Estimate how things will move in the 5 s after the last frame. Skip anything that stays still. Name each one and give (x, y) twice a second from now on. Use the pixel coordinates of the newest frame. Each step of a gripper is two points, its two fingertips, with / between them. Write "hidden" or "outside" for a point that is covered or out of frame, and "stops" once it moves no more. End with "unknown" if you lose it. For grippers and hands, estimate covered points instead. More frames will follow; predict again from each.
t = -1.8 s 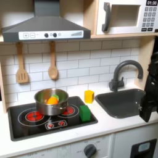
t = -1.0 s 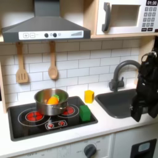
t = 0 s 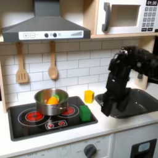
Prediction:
gripper: (107, 114)/(119, 109) (90, 110)/(102, 105) (75, 105)/(87, 101) (61, 98)/(73, 94) (50, 95)/(62, 92) (45, 94)/(58, 92) (42, 94)/(56, 93) (43, 96)/(57, 96) (44, 97)/(57, 97) (45, 97)/(58, 97) (44, 100)/(57, 100)

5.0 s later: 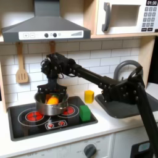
orange toy carrot: (53, 101) (53, 102) (53, 102) (53, 102) (54, 97) (57, 89) (68, 82) (87, 86) (105, 89) (114, 93) (117, 98)
gripper: (44, 100)/(57, 100) (44, 105)/(57, 105) (47, 107)/(56, 107) (48, 107)/(57, 107) (48, 99)/(57, 99) (51, 89)/(61, 90) (62, 84)/(72, 84) (80, 85)/(90, 85) (100, 90)/(109, 90) (112, 96)/(122, 96) (114, 100)/(123, 100)

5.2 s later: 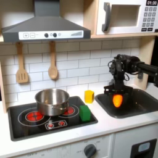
orange toy carrot: (118, 100) (115, 102) (113, 107) (114, 110) (117, 111) (116, 110) (118, 111) stops
gripper: (112, 101)/(121, 101) (110, 102)/(119, 102) (102, 103)/(114, 103) (96, 99)/(108, 99) (92, 90)/(104, 91) (86, 88)/(98, 90) (83, 89)/(95, 91) (83, 91)/(95, 93) (82, 93)/(94, 94) (82, 95)/(93, 96) (83, 96)/(92, 97)

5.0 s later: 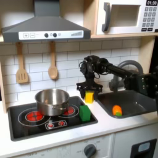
yellow block: (89, 97) (90, 97) (93, 93) (90, 88) (83, 86) (72, 86) (62, 88) (55, 93) (51, 103) (46, 103) (48, 104)
gripper: (83, 96)/(92, 97) (84, 96)/(93, 97) (87, 92)/(96, 93) (86, 86)/(95, 87) (78, 84)/(88, 85) (67, 84)/(77, 85) (57, 85)/(66, 86) (49, 89)/(59, 90) (45, 91)/(58, 92) (46, 91)/(58, 92) (51, 96)/(53, 96)

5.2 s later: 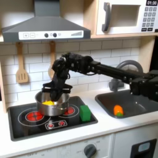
gripper: (52, 98)/(52, 98) (54, 104)/(54, 104) (53, 105)/(53, 105) (53, 97)/(53, 97) (63, 89)/(63, 89) (78, 88)/(78, 88) (87, 91)/(87, 91) (86, 94)/(89, 94) (83, 99)/(95, 98) (82, 102)/(95, 101) (79, 106)/(92, 105)

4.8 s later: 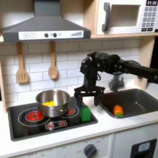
green block: (85, 113) (85, 113) (85, 113) (85, 113) (87, 114) (89, 109) (93, 101) (94, 94) (95, 88) (96, 87) (96, 87)
gripper: (80, 104)/(94, 103) (77, 110)/(90, 108) (76, 112)/(89, 111) (78, 113)/(90, 112) (81, 114)/(88, 114) (84, 111)/(91, 110) (87, 103)/(94, 102) (88, 95)/(95, 94) (89, 86)/(96, 86) (90, 84)/(97, 83) (91, 86)/(98, 86)

